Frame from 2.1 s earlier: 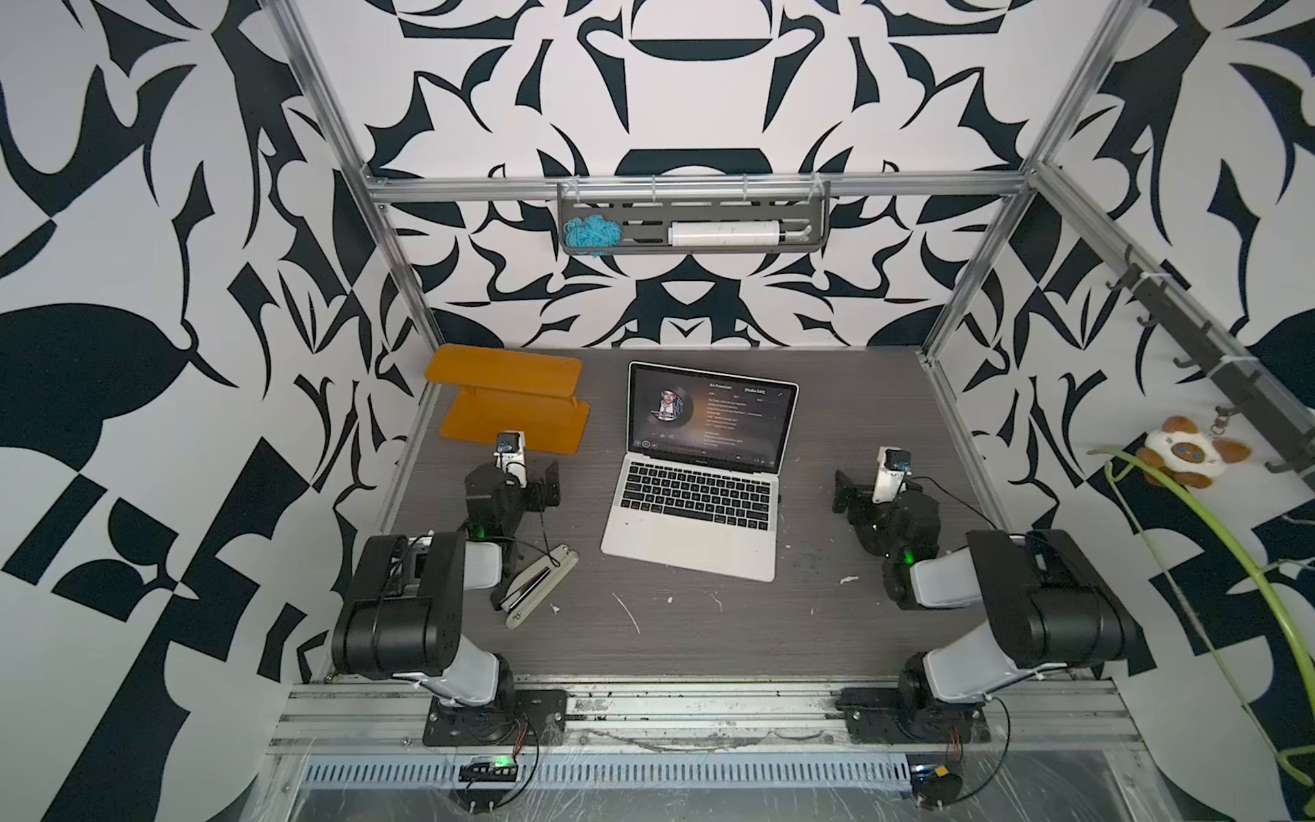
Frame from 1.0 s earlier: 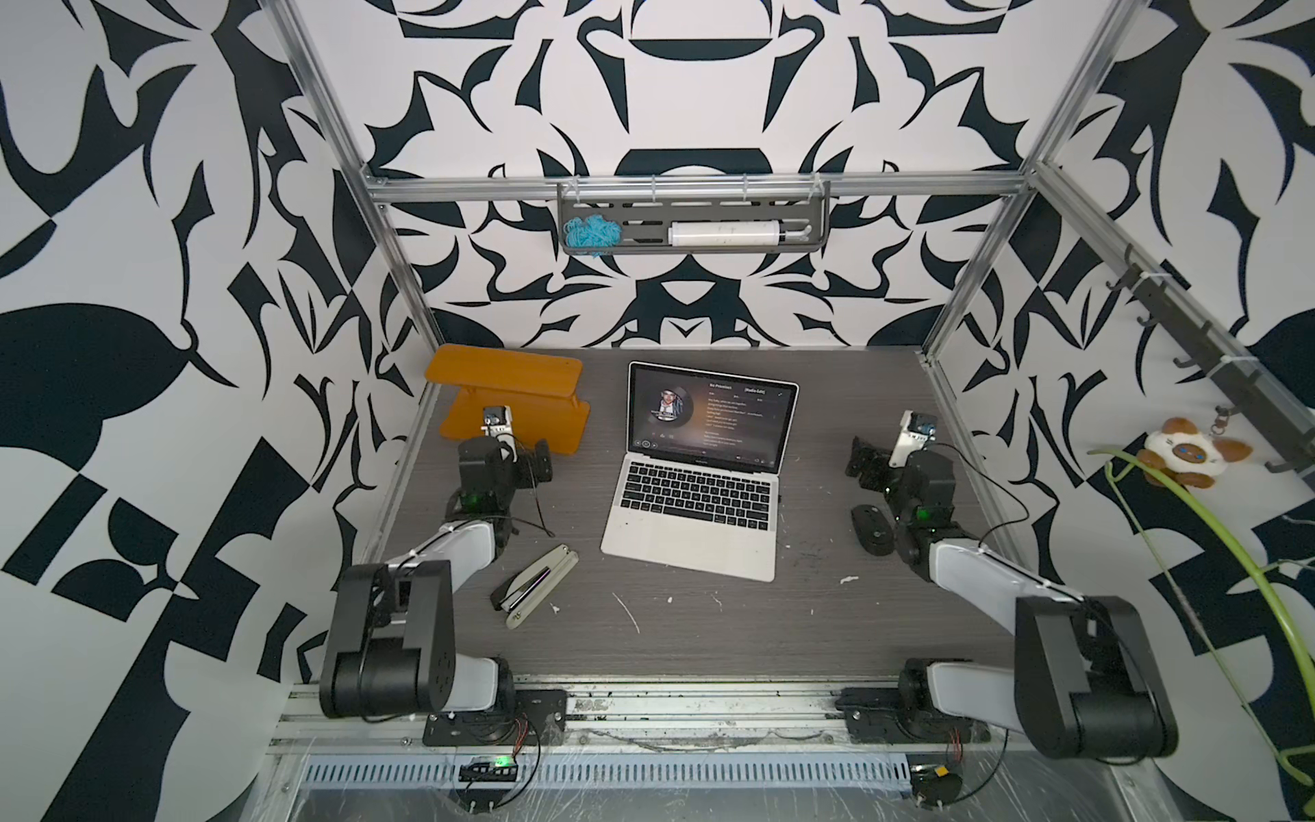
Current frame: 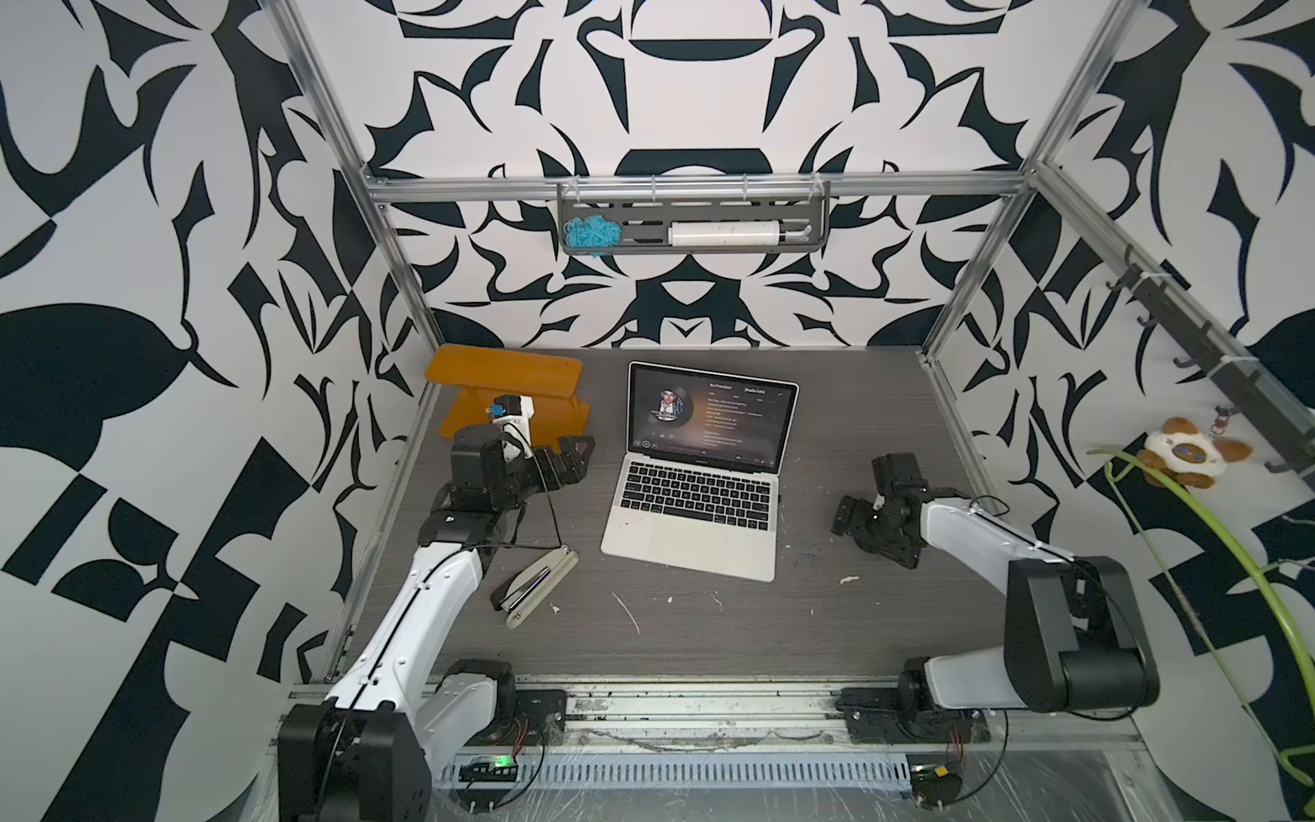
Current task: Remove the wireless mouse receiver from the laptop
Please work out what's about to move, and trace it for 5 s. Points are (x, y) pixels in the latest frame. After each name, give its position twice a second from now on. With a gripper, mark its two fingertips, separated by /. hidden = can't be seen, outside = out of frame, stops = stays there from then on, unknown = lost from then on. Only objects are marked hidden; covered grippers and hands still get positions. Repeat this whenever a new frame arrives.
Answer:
black wireless mouse: (871, 530) (871, 530) (857, 524) (798, 482) (723, 447) (659, 484) (646, 493) (646, 494) (650, 482) (653, 460) (652, 440)
robot's left gripper: (551, 450)/(591, 442) (562, 468)/(601, 461) (567, 466)/(606, 461) (576, 460)/(613, 459) (614, 405)/(635, 436) (630, 438)/(630, 493) (647, 465)/(640, 520) (646, 474)/(643, 507) (646, 483)/(645, 495) (645, 437)/(647, 443) (640, 432)/(644, 430)
robot's right gripper: (837, 527)/(885, 549) (825, 524)/(872, 540) (838, 516)/(863, 524) (796, 464)/(821, 474) (712, 443)/(715, 451) (662, 490)/(659, 497) (650, 499)/(642, 504) (647, 501)/(640, 507) (655, 486)/(646, 496) (715, 412)/(724, 410) (678, 459)/(696, 456)

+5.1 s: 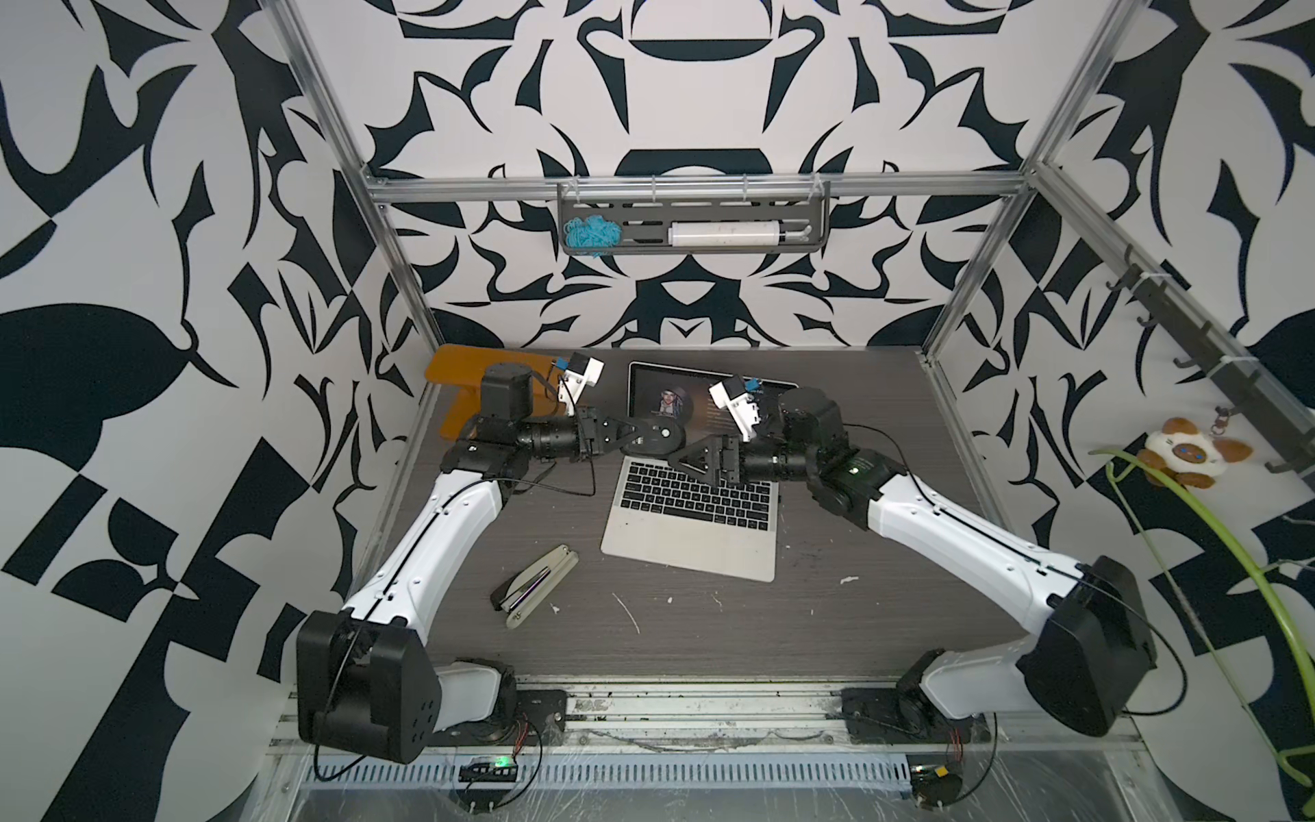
robot's right gripper: (672, 460)/(690, 459) (657, 452)/(666, 455) (653, 450)/(660, 452) (655, 451)/(658, 453) (660, 443)/(668, 448) (678, 453)/(690, 459) stops

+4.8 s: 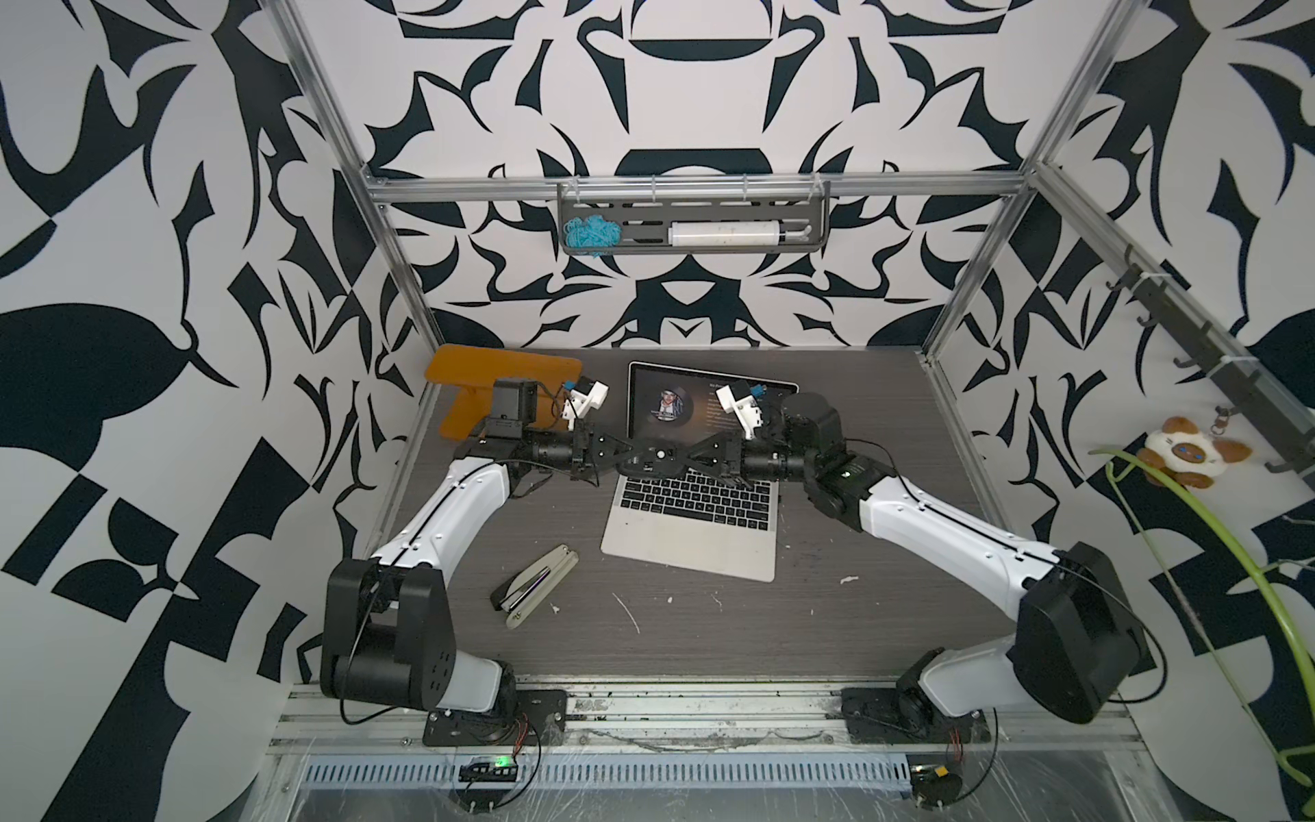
black wireless mouse: (653, 458) (642, 461) (640, 469) (644, 511) (664, 575) (694, 595) stops
black mouse battery cover: (666, 456) (686, 451) (710, 455) (768, 500) (817, 525) (833, 529) stops
robot's left gripper: (638, 455)/(640, 451) (633, 456)/(634, 452) (631, 464)/(633, 459) (639, 512)/(643, 507) (657, 567)/(663, 563) (690, 593)/(696, 590) (690, 593)/(700, 589) (678, 592)/(697, 585) (623, 519)/(651, 514) (599, 510)/(630, 507) (604, 468)/(635, 467)
robot's right gripper: (680, 458)/(682, 459) (678, 455)/(678, 455) (700, 452)/(700, 452) (788, 507)/(788, 507) (822, 517)/(822, 517) (829, 526)/(829, 526) (824, 531)/(836, 527) (808, 524)/(833, 518) (772, 490)/(799, 490) (768, 480)/(791, 485) (781, 487)/(808, 477)

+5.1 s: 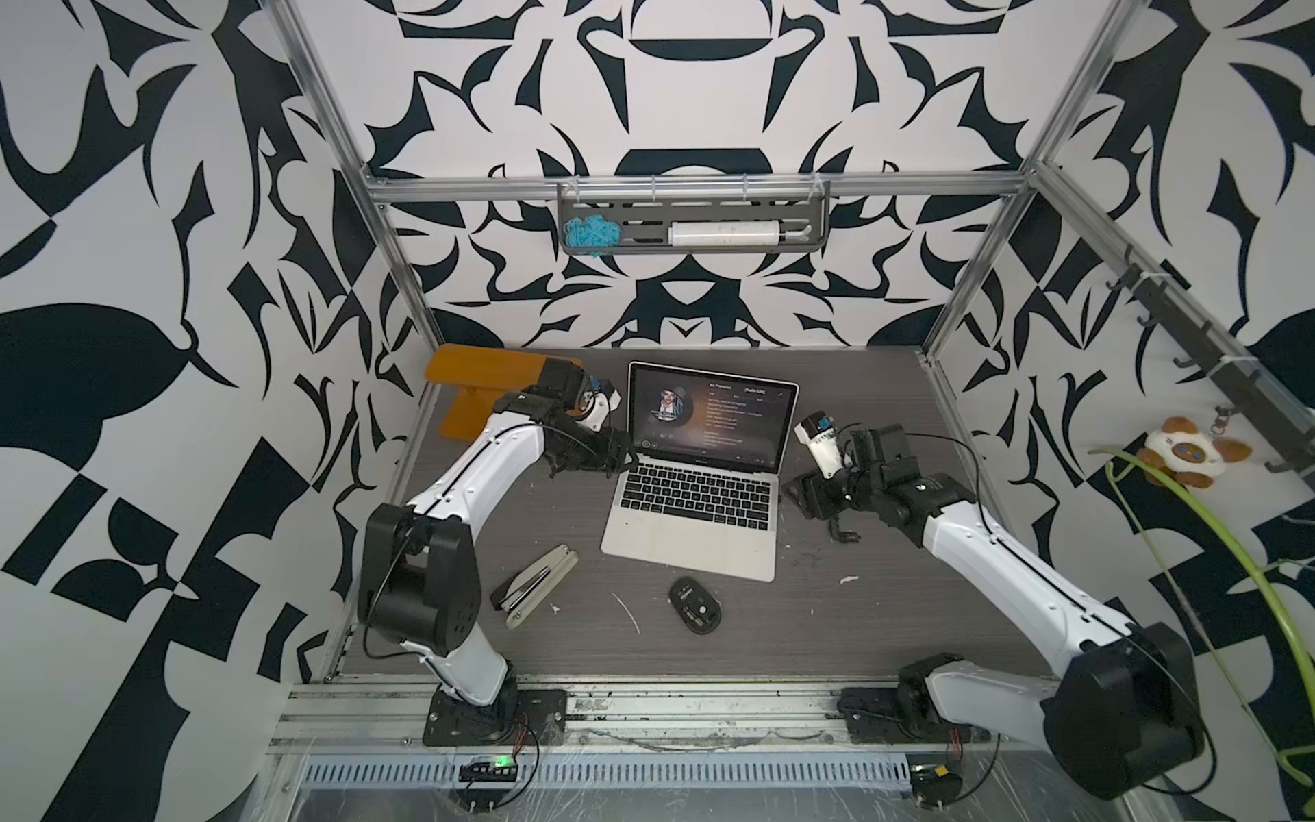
robot's left gripper: (605, 463)/(635, 464) (607, 481)/(631, 488) stops
robot's right gripper: (785, 489)/(811, 475) (782, 504)/(804, 486) (786, 501)/(805, 481) (789, 511)/(801, 486) (792, 508)/(801, 481) (780, 512)/(785, 488) (780, 508)/(786, 484) (782, 513)/(788, 490) (775, 507)/(777, 494) stops

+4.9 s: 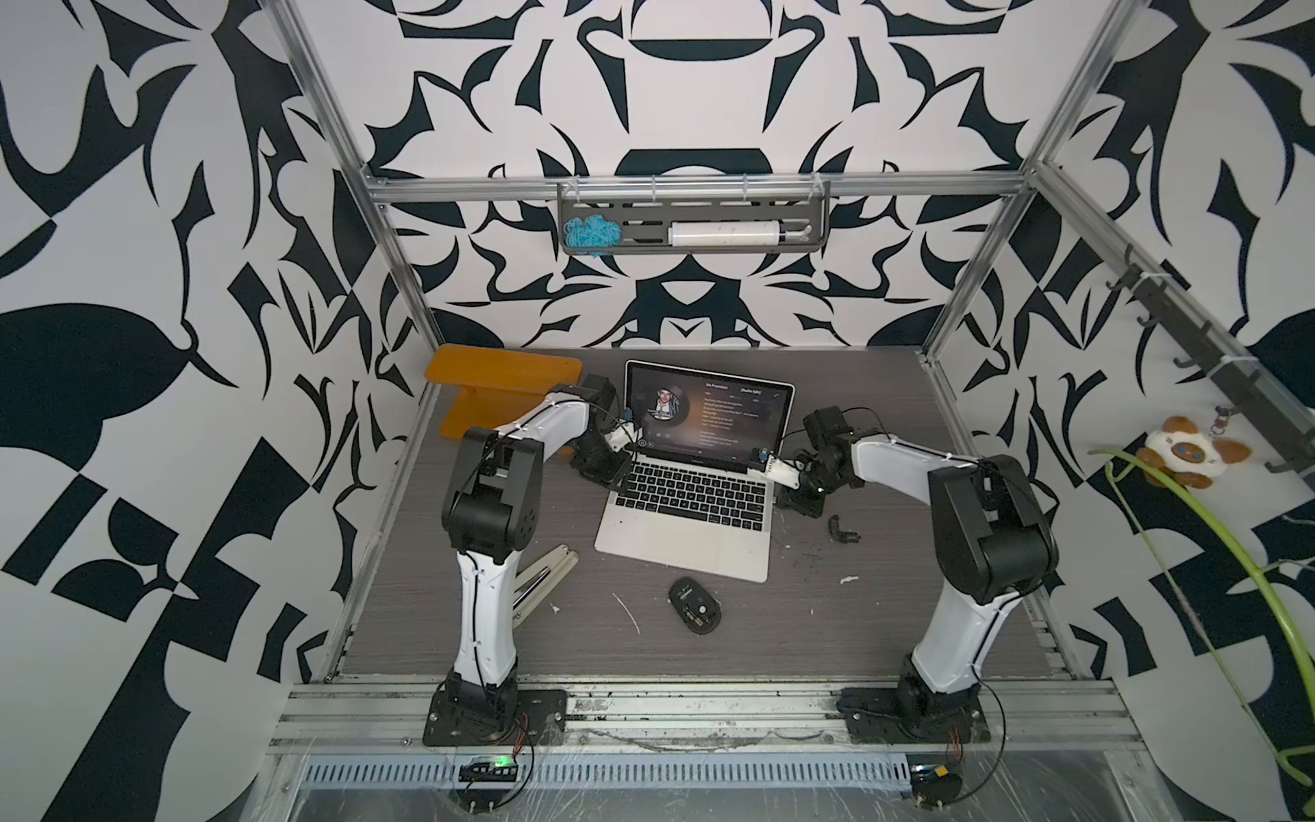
small USB mouse receiver: (781, 501) (789, 495) (774, 501) (734, 520) (708, 516) (701, 512) (700, 511) (695, 504) (683, 471) (683, 436) (678, 438)
robot's left gripper: (610, 487)/(623, 492) (610, 486)/(626, 492) (628, 460)/(645, 460) (642, 470)/(654, 464) (665, 478)/(673, 473) (667, 486)/(674, 482) (671, 490)/(675, 488) (674, 489)/(674, 489) (676, 470)/(677, 470) (678, 438)/(678, 438) (676, 439)/(677, 439)
robot's right gripper: (781, 504)/(782, 501) (796, 508)/(797, 504) (770, 499)/(772, 495) (714, 507)/(716, 502) (689, 497)/(691, 492) (681, 493)/(683, 488) (681, 494)/(682, 488) (680, 494)/(682, 488) (722, 437)/(742, 422) (708, 428)/(711, 430) (686, 439)/(686, 441)

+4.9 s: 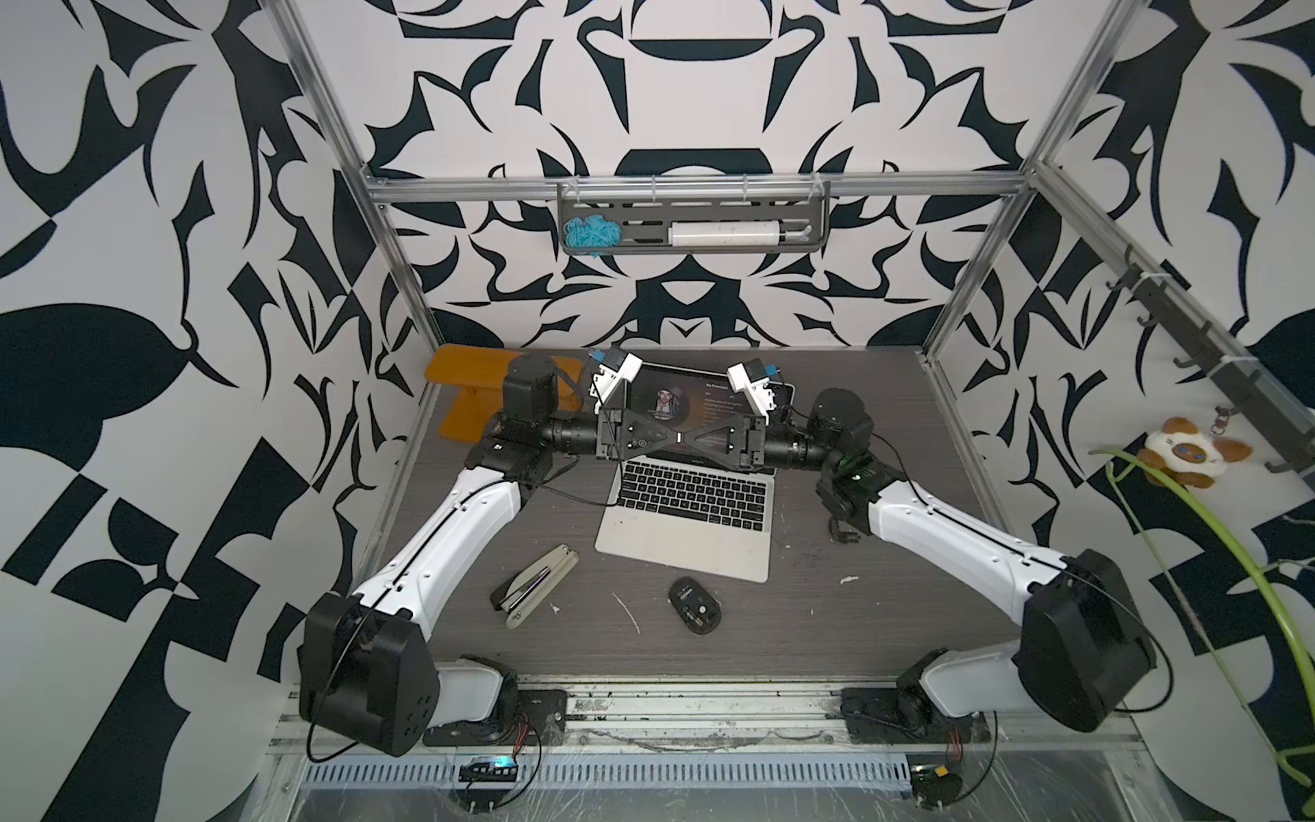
small USB mouse receiver: (678, 438) (680, 442) (678, 445) (676, 446) (696, 455) (722, 466) (743, 497) (747, 514) (745, 514) stops
robot's left gripper: (677, 439)/(677, 439) (677, 441)/(677, 441) (676, 445)/(677, 445) (674, 446)/(674, 446) (672, 445)/(672, 445) (650, 447)/(657, 455) (678, 531)/(694, 553) (700, 571)/(695, 628) (699, 572)/(680, 627) stops
robot's right gripper: (686, 440)/(686, 442) (684, 439)/(683, 440) (682, 441)/(681, 442) (680, 443)/(680, 443) (678, 444)/(678, 444) (721, 439)/(721, 439) (746, 502)/(747, 502) (750, 514)/(751, 514) stops

